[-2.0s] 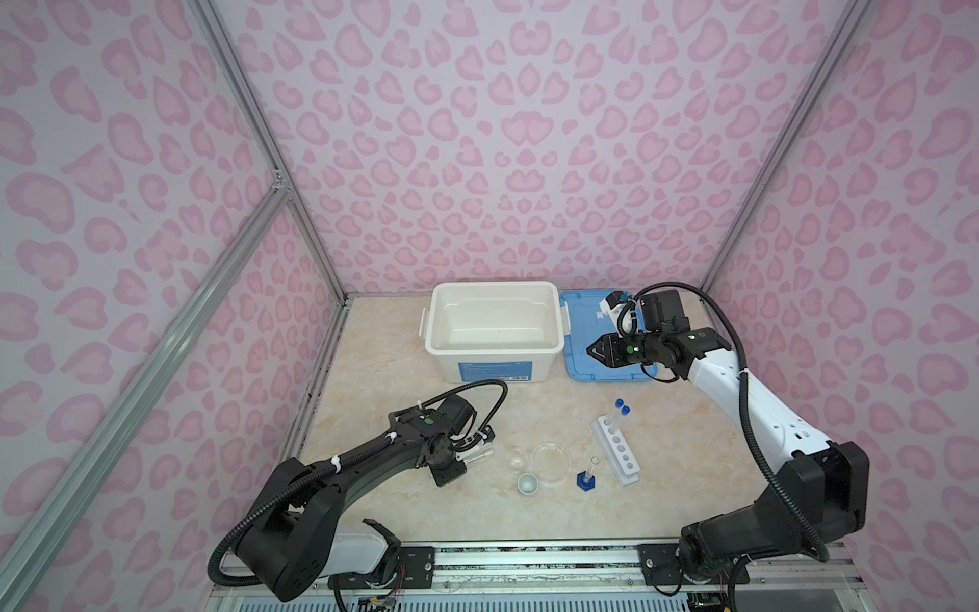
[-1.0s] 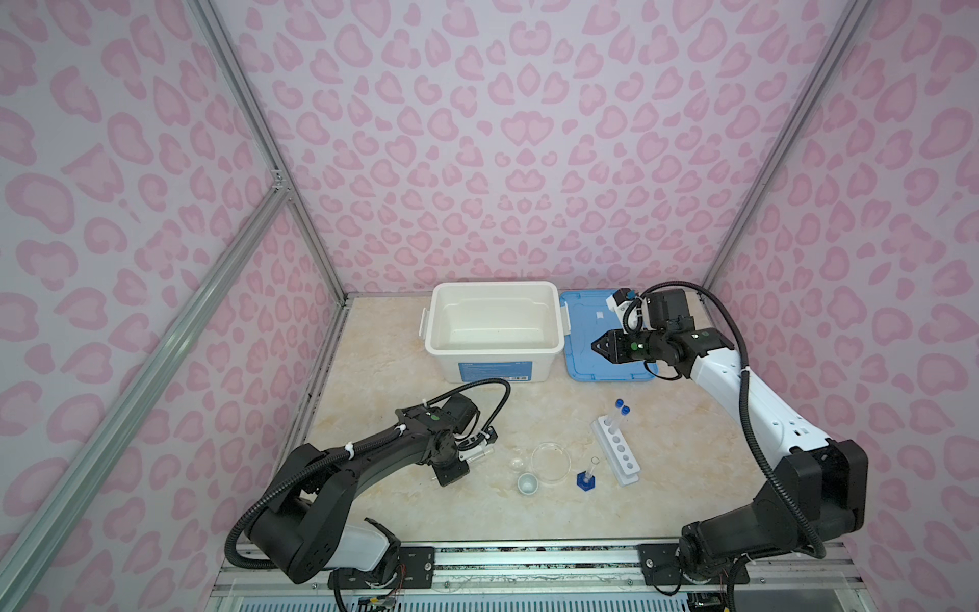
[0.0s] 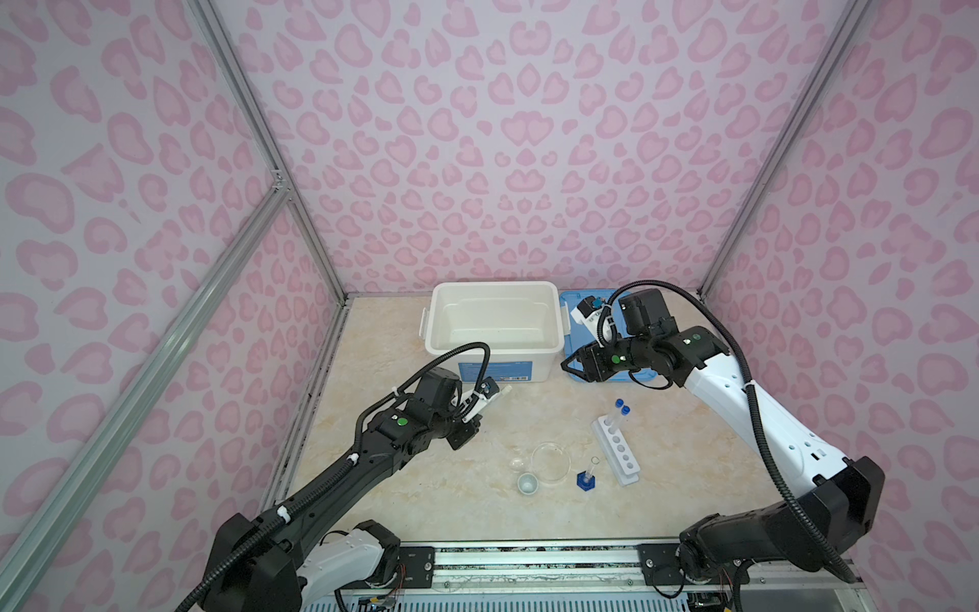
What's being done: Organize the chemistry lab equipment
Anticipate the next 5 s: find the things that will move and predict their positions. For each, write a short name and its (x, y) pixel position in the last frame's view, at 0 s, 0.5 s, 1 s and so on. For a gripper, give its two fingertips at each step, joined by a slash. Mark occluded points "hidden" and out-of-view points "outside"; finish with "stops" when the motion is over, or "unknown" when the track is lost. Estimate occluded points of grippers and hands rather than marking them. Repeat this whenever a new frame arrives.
clear test tube with white cap: (486, 399) (506, 384) (503, 387) (503, 387) (502, 387) (502, 387) (503, 387) (552, 394) (600, 400) hidden hidden
robot's left gripper: (476, 412)/(480, 418) (493, 399)/(497, 405) (494, 401)/(498, 407) (495, 399)/(498, 406) (495, 400)/(498, 407) (494, 400)/(498, 407) (491, 394)/(501, 411) (482, 374)/(496, 390) (469, 343)/(487, 354) stops
robot's right gripper: (562, 366)/(575, 359) (531, 385)/(545, 372) (515, 382)/(528, 370) (513, 386)/(523, 376) (512, 385)/(519, 379) (511, 384)/(515, 381) (516, 381)/(519, 379) (551, 374)/(555, 371) (599, 386)/(604, 384) (631, 393)/(637, 392) (641, 413)/(646, 412)

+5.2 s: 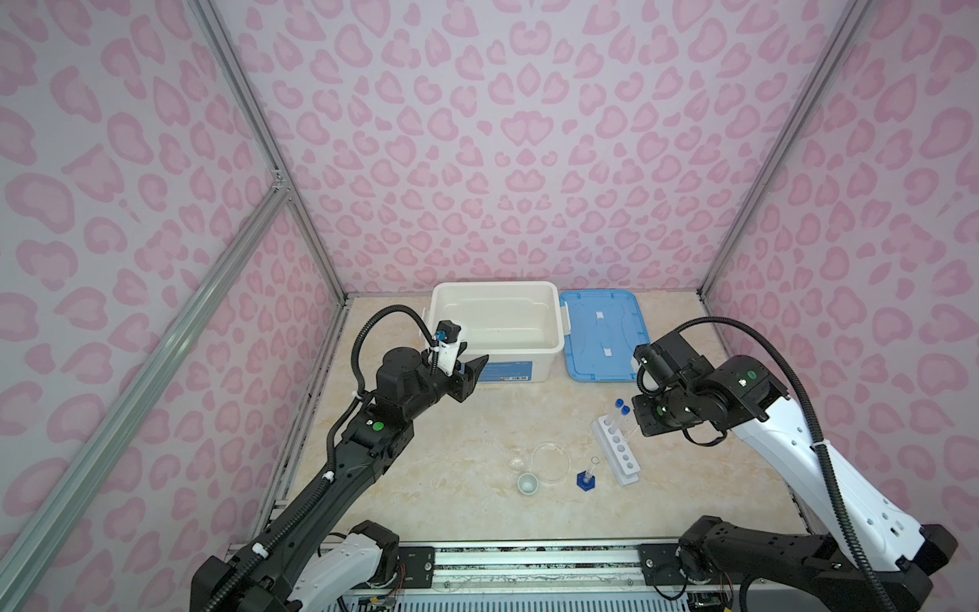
robot's right gripper: (642, 418)/(647, 417) (633, 418)/(638, 418) (632, 421)/(638, 420) (630, 421)/(635, 420) (628, 423)/(633, 422) (626, 426)/(631, 425) (624, 427)/(629, 426) (621, 425)/(626, 424) (620, 424)/(629, 422) stops

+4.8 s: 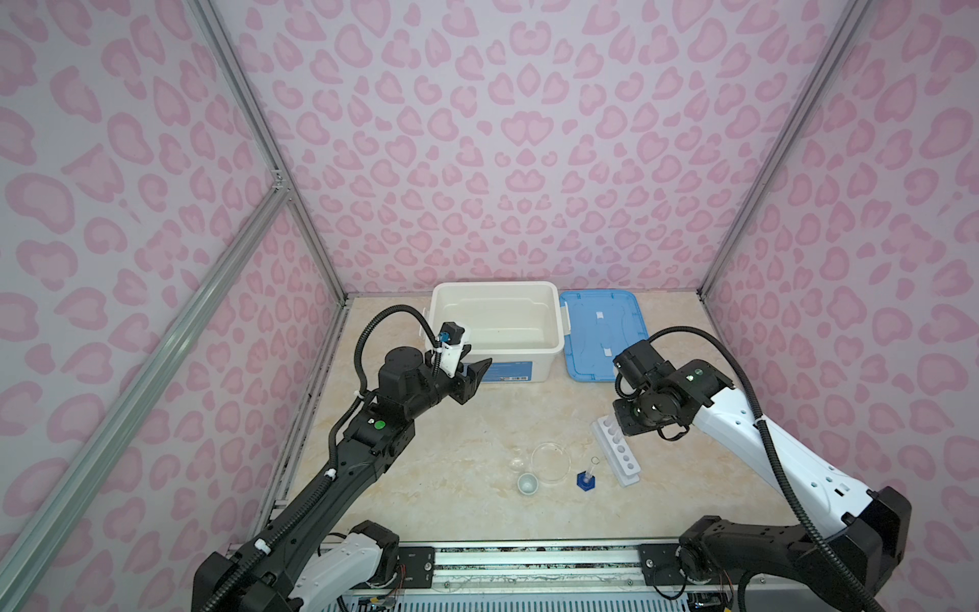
small clear glass flask: (517, 461) (517, 461) (517, 461) (517, 461) (517, 461) (517, 461) (517, 461) (517, 461) (513, 449) (510, 404) (515, 342)
robot's left gripper: (471, 347)/(490, 360) (471, 347)/(490, 360) (470, 347)/(489, 360) (455, 350)/(476, 360) (425, 353)/(445, 358) stops
robot's right gripper: (625, 422)/(634, 420) (626, 413)/(634, 411) (616, 403)/(625, 399) (557, 417)/(567, 408) (519, 438)/(531, 422) (518, 452)/(527, 438) (518, 455)/(525, 443) (518, 455)/(522, 448) (516, 441)/(516, 440) (512, 397)/(513, 396) (519, 331)/(520, 330)

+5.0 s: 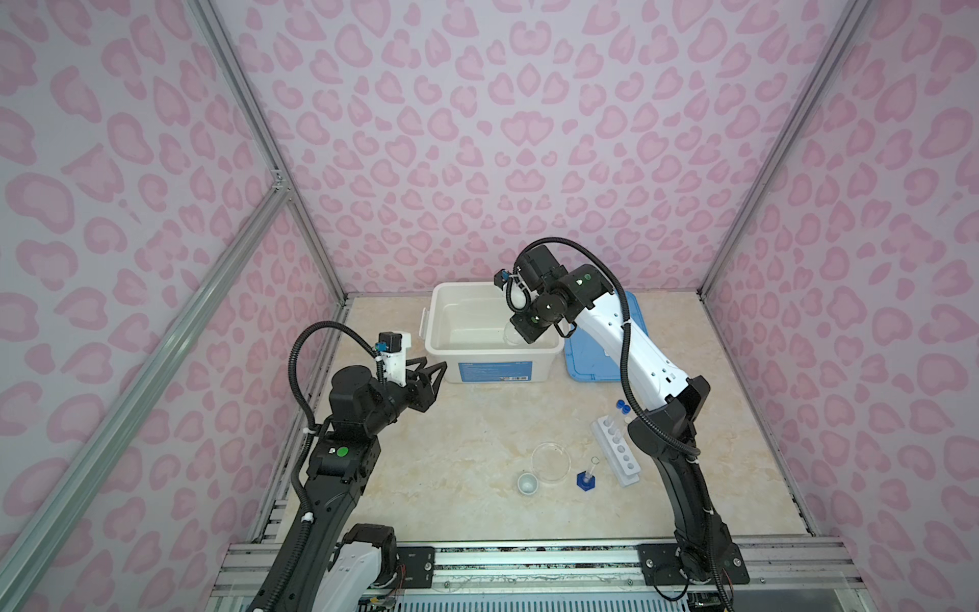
robot's left gripper: (427, 359)/(446, 365) (430, 363)/(448, 368) (431, 363)/(449, 368) (433, 362)/(450, 367) (429, 358)/(447, 364) (458, 383)/(475, 395) (523, 424)/(539, 448) (486, 377)/(509, 397) (459, 366)/(483, 383) stops
robot's right gripper: (520, 327)/(521, 326) (525, 313)/(527, 312) (524, 314)/(526, 313) (522, 320)/(524, 318) (524, 282)/(531, 278) (543, 342)/(560, 329) (593, 335)/(619, 323) (596, 431)/(625, 414) (597, 469)/(624, 454) (592, 473)/(617, 460) (590, 468)/(611, 457)

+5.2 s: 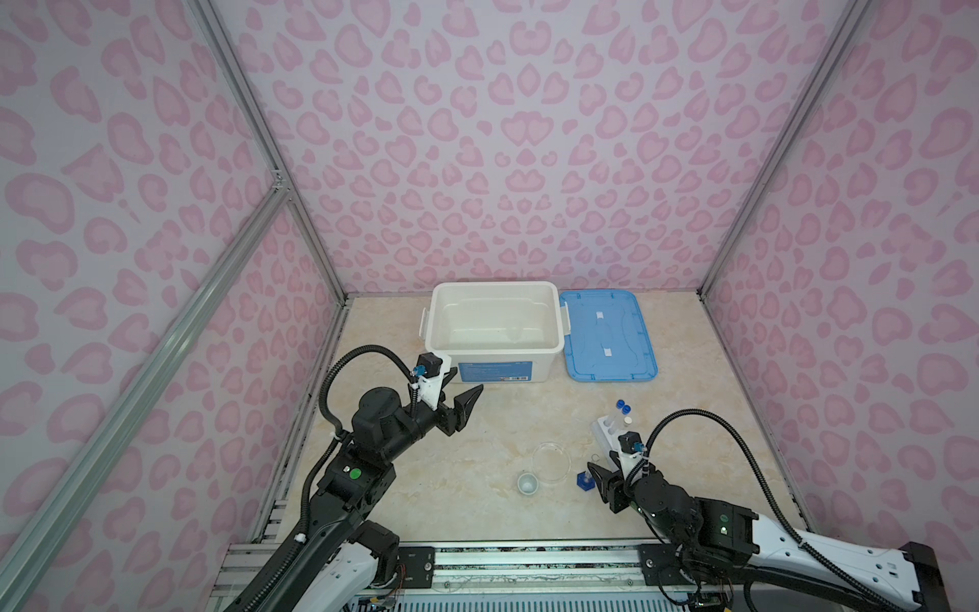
graduated cylinder with blue base: (589, 474) (588, 474) (587, 475) (585, 470) (559, 406) (516, 330) (474, 315) (464, 329) (463, 335) stops
robot's left gripper: (457, 369)/(481, 386) (457, 372)/(481, 388) (457, 373)/(480, 389) (457, 373)/(479, 389) (445, 368)/(470, 383) (424, 362)/(449, 371) (414, 365)/(439, 370) stops
robot's right gripper: (589, 464)/(609, 455) (581, 462)/(596, 454) (583, 456)/(589, 453) (581, 453)/(586, 450) (559, 386)/(564, 382) (509, 302)/(514, 298) (461, 293)/(464, 290) (453, 314)/(455, 312) stops

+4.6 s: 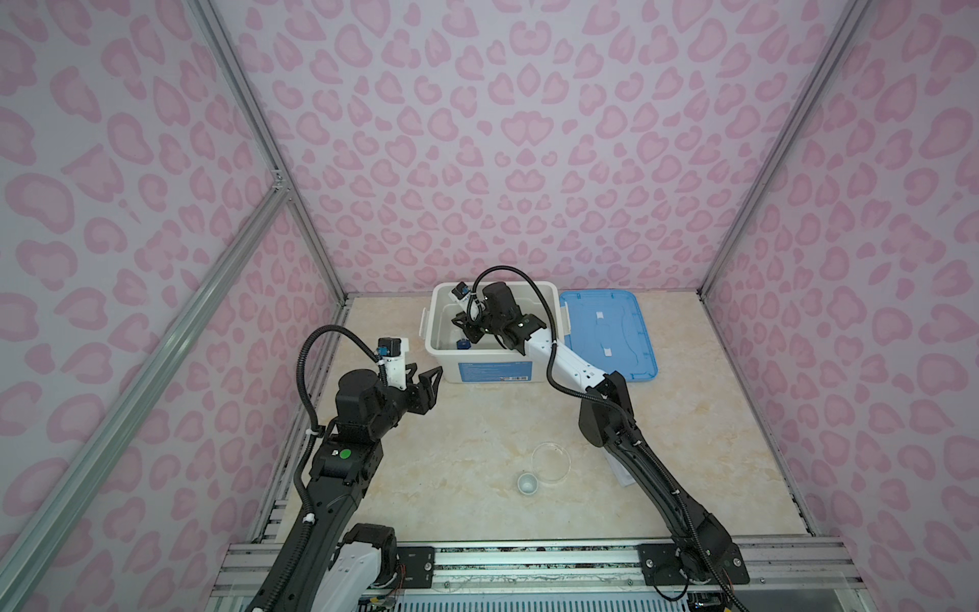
robot's right gripper: (453, 320)/(455, 317) (452, 319)/(457, 313) (448, 303)/(457, 293) (473, 289)/(484, 277) (533, 416)/(541, 405) (538, 473)/(545, 463) (528, 478)/(534, 472) (531, 479)/(536, 474) stops

